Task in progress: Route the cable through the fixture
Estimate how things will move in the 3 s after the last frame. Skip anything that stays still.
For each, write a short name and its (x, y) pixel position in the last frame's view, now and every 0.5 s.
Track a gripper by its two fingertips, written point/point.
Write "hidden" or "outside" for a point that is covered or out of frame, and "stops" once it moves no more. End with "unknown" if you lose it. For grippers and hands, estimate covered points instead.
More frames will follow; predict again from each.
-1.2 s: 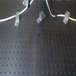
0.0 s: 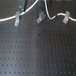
white cable with colored bands: (47, 12) (45, 13) (43, 12) (43, 13) (42, 13) (42, 13) (42, 13)
robot gripper: outside (41, 2)/(42, 2) (38, 4)/(39, 4) (38, 5)/(38, 5) (38, 6)/(38, 6) (38, 8)/(38, 7) (38, 9)/(38, 8)

